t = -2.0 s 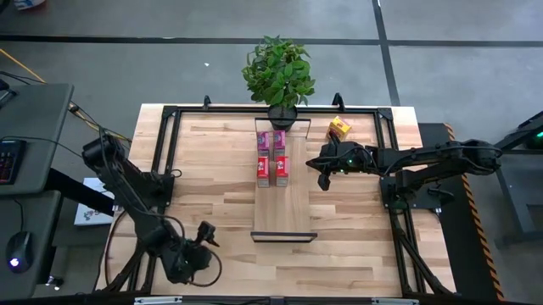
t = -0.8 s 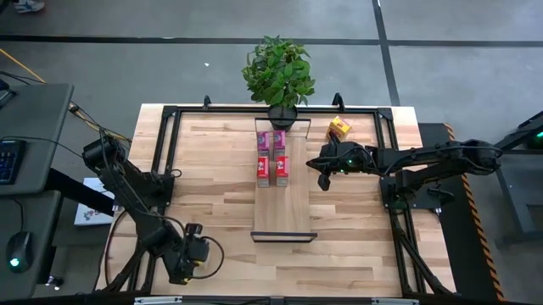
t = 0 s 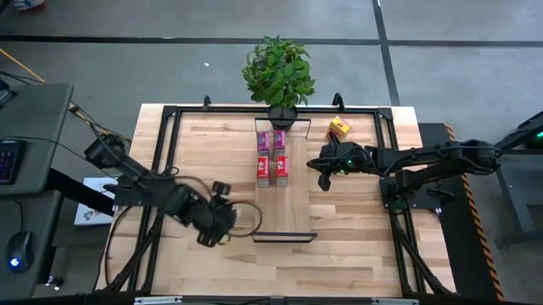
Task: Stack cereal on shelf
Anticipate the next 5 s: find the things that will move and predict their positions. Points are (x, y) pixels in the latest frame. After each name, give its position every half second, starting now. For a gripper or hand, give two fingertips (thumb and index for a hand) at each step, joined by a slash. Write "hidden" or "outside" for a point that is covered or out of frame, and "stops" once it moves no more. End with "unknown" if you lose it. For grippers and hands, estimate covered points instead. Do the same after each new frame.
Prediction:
yellow cereal box: (221, 234) (262, 203) (269, 202) (273, 201) stops
robot's left gripper: (231, 210)/(229, 217) (263, 199)/(261, 206) (270, 203)/(267, 210) (274, 198)/(270, 208) (275, 192)/(271, 206) (257, 195)/(254, 207) (254, 208)/(254, 208) (262, 212)/(262, 212) (264, 206)/(264, 206) (265, 199)/(265, 199) (263, 202)/(263, 202)
robot's right gripper: (307, 164)/(307, 164) (307, 164)/(307, 164) (307, 164)/(307, 164) (306, 164)/(306, 164) (306, 164)/(306, 164) (304, 173)/(304, 173) (293, 186)/(293, 186) (287, 195)/(287, 195) (283, 203)/(283, 203) (281, 210)/(281, 210) (284, 206)/(284, 206)

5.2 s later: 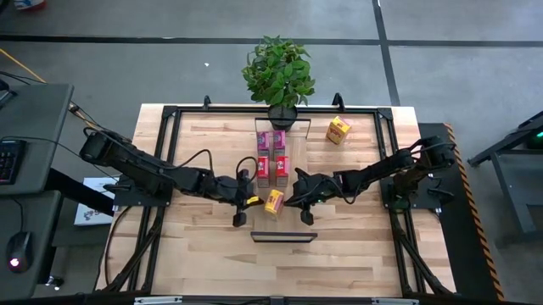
robot's left gripper: (263, 203)/(263, 203) (263, 203)/(263, 203) (263, 203)/(263, 203) (261, 207)/(261, 207) (259, 203)/(259, 203) (259, 203)/(259, 203) (259, 206)/(259, 206) (252, 200)/(252, 200) (245, 187)/(245, 188) stops
robot's right gripper: (285, 205)/(285, 205) (280, 208)/(280, 208) (277, 210)/(277, 210) (275, 207)/(275, 207) (274, 210)/(274, 210) (273, 209)/(273, 209) (272, 206)/(272, 206) (282, 203)/(282, 203) (313, 172)/(313, 172) (338, 128)/(345, 124) (334, 125)/(347, 116)

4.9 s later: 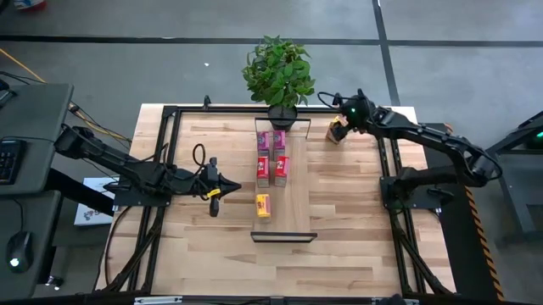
yellow cereal box: (339, 130) (336, 136) (332, 155) (327, 174) (315, 197) (296, 210) (291, 214) (287, 216) (285, 216) (285, 214) (284, 209)
robot's right gripper: (335, 124)/(348, 115) (331, 133)/(343, 123) (333, 133)/(340, 127) (334, 153)/(337, 149) (314, 198)/(314, 192) (296, 213)/(296, 206) (289, 218)/(288, 210) (286, 222)/(284, 209) (289, 222)/(287, 208) (295, 217)/(293, 204) (292, 207)/(292, 194)

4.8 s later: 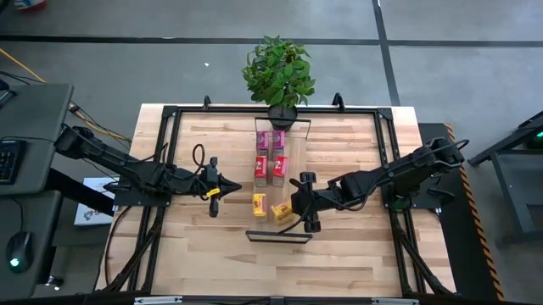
robot's right gripper: (293, 211)/(292, 198) (294, 201)/(294, 188) (301, 201)/(302, 189) (313, 199)/(312, 198) (297, 212)/(297, 212) (290, 211)/(290, 211) (288, 213)/(288, 213) (287, 212)/(287, 212) (286, 211)/(286, 211) (285, 213)/(285, 213) (289, 189)/(289, 189)

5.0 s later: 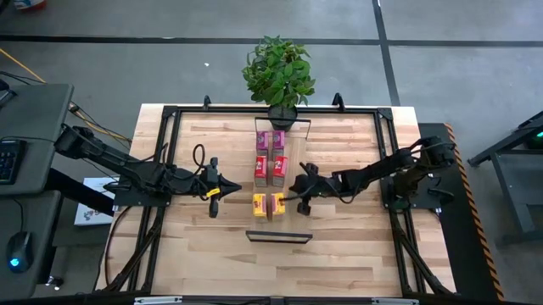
robot's left gripper: (241, 188)/(241, 188) (241, 188)/(241, 188) (241, 188)/(241, 188) (241, 186)/(241, 186) (237, 180)/(237, 180) (227, 179)/(227, 179) (224, 172)/(224, 172) (225, 172)/(225, 172) (219, 173)/(219, 173) (214, 174)/(214, 174) (214, 173)/(214, 174)
robot's right gripper: (289, 189)/(289, 189) (287, 176)/(287, 176) (285, 172)/(285, 172) (293, 171)/(293, 171) (300, 174)/(300, 174) (322, 183)/(322, 183) (342, 178)/(342, 178) (342, 184)/(342, 184) (341, 180)/(341, 180) stops

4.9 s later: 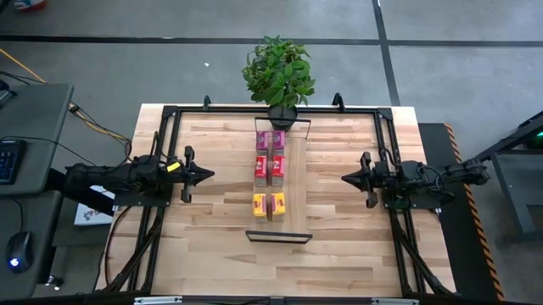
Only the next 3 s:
human hand: outside outside outside outside (0, 269)/(3, 255) (0, 262)/(3, 247) (0, 257)/(6, 243)

